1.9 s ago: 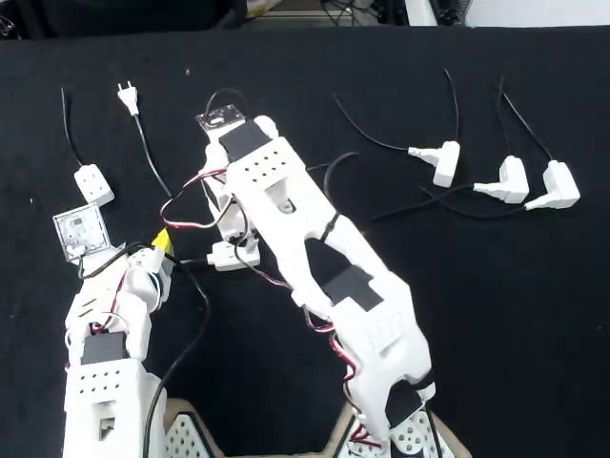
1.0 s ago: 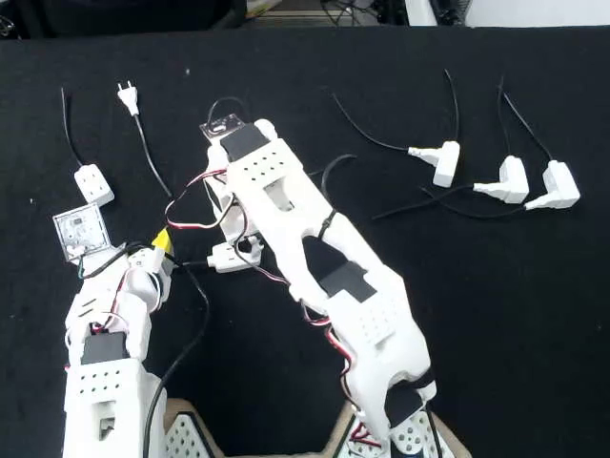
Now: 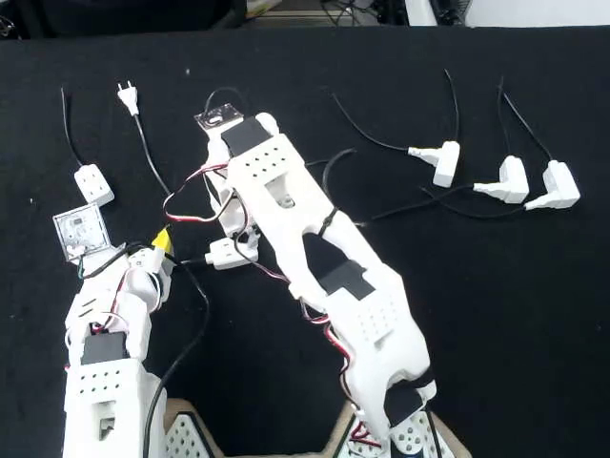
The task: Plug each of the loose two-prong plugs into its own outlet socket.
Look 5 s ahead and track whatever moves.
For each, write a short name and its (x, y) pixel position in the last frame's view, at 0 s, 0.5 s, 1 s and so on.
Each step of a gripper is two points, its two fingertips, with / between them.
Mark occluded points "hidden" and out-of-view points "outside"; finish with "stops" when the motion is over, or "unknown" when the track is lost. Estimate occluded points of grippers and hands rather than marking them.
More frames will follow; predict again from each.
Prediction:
white two-prong plug with black cord: (251, 239) (251, 238) (273, 243) (274, 245) (281, 246) (293, 260) (303, 283) hidden hidden hidden hidden
left gripper: (127, 242)/(169, 226) (127, 242)/(169, 226) (127, 242)/(169, 226) (127, 242)/(169, 226) (127, 242)/(169, 226) (127, 242)/(169, 226) (127, 242)/(169, 226) (127, 242)/(169, 226) (127, 242)/(169, 226) (144, 238)/(187, 225) (161, 234)/(205, 225)
right gripper: (244, 241)/(256, 233) (244, 240)/(256, 232) (264, 244)/(278, 236) (265, 246)/(280, 238) (272, 247)/(286, 239) (285, 262)/(299, 253) (291, 289)/(304, 279) (281, 299)/(293, 289) (271, 310)/(282, 300) (253, 308)/(264, 296) (236, 305)/(246, 293)

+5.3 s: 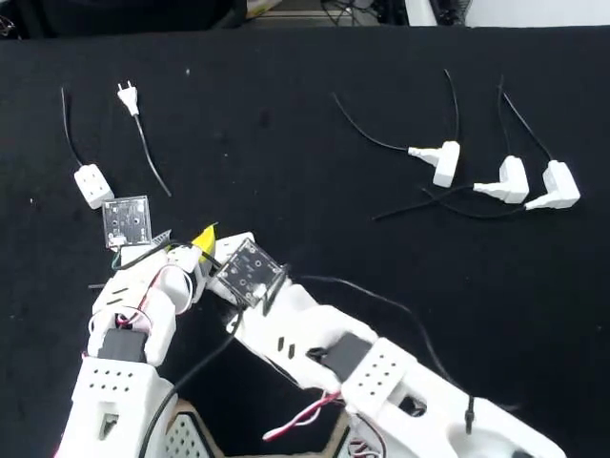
white outlet socket with black cord: (232, 252) (232, 252) (232, 252) (232, 252) (232, 252) (232, 252) (232, 252) (232, 252) (234, 251) (246, 247) (253, 247)
white two-prong plug with black cord: hidden hidden (222, 288) (223, 290) (231, 294) (243, 285) (257, 275) (276, 262) (274, 261) hidden hidden
left gripper: (172, 231)/(215, 224) (170, 232)/(215, 226) (170, 234)/(214, 227) (172, 236)/(217, 230) (180, 240)/(223, 239) (167, 244)/(211, 238) (157, 248)/(201, 240) (160, 252)/(197, 248) (170, 243)/(208, 240) (179, 249)/(217, 248) (186, 253)/(225, 254)
right gripper: (225, 303)/(235, 291) (220, 300)/(231, 286) (215, 297)/(227, 282) (216, 298)/(228, 284) (223, 301)/(235, 288) (237, 292)/(249, 280) (252, 282)/(265, 271) (270, 269)/(283, 258) (269, 266)/(282, 256) (273, 256)/(286, 246) (274, 251)/(288, 241)

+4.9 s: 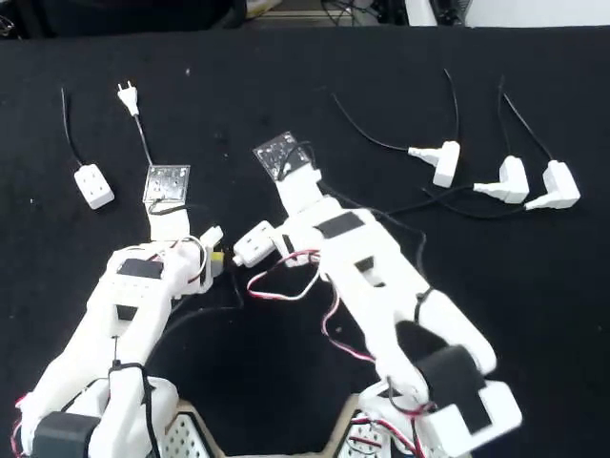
white outlet socket with black cord: (255, 244) (245, 260) (236, 272) (236, 272) (236, 263) stops
white two-prong plug with black cord: hidden hidden hidden hidden hidden (265, 268) (259, 255) (258, 251) (258, 250) (255, 250) (251, 251)
left gripper: (186, 253)/(225, 254) (186, 253)/(225, 254) (183, 258)/(222, 260) (170, 281)/(206, 289) (178, 277)/(214, 283) (175, 285)/(212, 292) (161, 276)/(200, 279) stops
right gripper: (276, 248)/(290, 239) (266, 260)/(279, 250) (258, 270)/(270, 260) (259, 272)/(272, 261) (264, 281)/(276, 271) (260, 273)/(273, 262) (252, 259)/(266, 249) (251, 254)/(264, 246) (250, 252)/(263, 244) (247, 252)/(260, 244) (243, 254)/(256, 245)

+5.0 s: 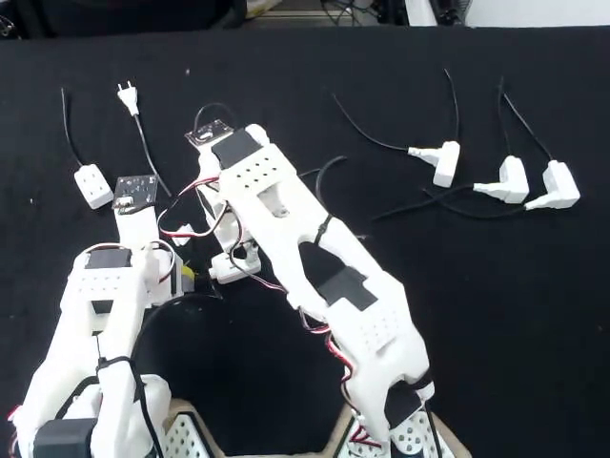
white outlet socket with black cord: (235, 264) (235, 264) (235, 264) (235, 264) (235, 265) (235, 262) (235, 258) (235, 258) (240, 256) (244, 255) (248, 254)
white two-prong plug with black cord: (251, 251) (254, 251) (251, 248) (251, 248) (254, 254) (255, 249) (254, 240) (254, 240) (274, 249) (295, 258) (315, 267)
right gripper: (243, 254)/(256, 245) (246, 254)/(259, 245) (243, 251)/(256, 242) (243, 251)/(256, 242) (248, 257)/(261, 248) (248, 252)/(261, 243) (247, 243)/(260, 235) (247, 243)/(260, 235) (268, 253)/(281, 244) (288, 262)/(302, 253) (309, 271)/(322, 261)

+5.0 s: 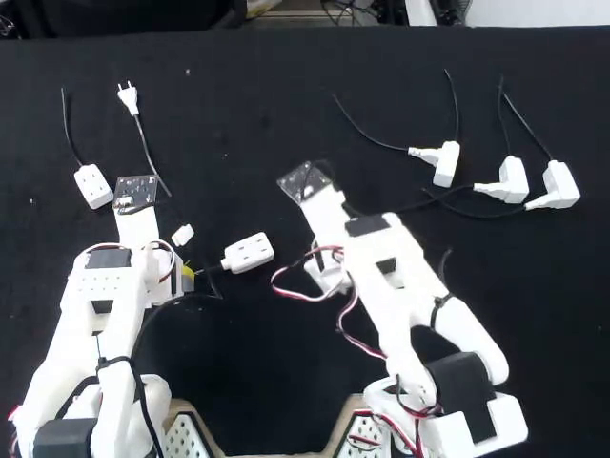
white two-prong plug with black cord: (315, 267) (315, 279) (307, 267) hidden hidden hidden hidden hidden (295, 253) (292, 254) hidden
left gripper: (159, 274)/(197, 275) (159, 274)/(197, 275) (157, 270)/(195, 270) (153, 251)/(196, 247) (166, 250)/(211, 253) (173, 253)/(214, 262) (167, 250)/(210, 255) (148, 249)/(195, 245) (141, 248)/(190, 241) stops
right gripper: (309, 271)/(322, 261) (310, 282)/(323, 273) (301, 273)/(315, 262) (236, 288)/(248, 276) (216, 290)/(227, 278) (213, 285)/(225, 273) (226, 286)/(239, 274) (256, 297)/(268, 285) (284, 271)/(297, 261) (286, 262)/(299, 252) (279, 268)/(293, 258)

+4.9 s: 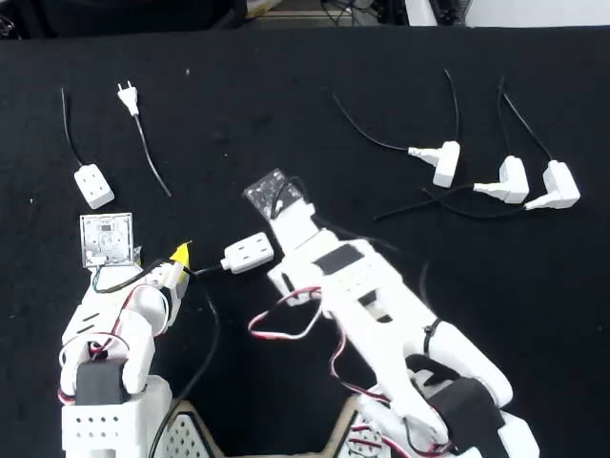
white two-prong plug with black cord: hidden (293, 252) (297, 250) (297, 249) hidden hidden hidden (221, 281) stops
left gripper: (141, 248)/(190, 241) (141, 248)/(190, 241) (141, 248)/(190, 241) (142, 250)/(191, 243) (142, 243)/(190, 237) (171, 242)/(213, 248) (168, 238)/(210, 242) stops
right gripper: (277, 270)/(291, 260) (287, 260)/(300, 250) (292, 258)/(305, 248) (292, 257)/(305, 247) (250, 288)/(262, 277) (213, 286)/(225, 274) stops

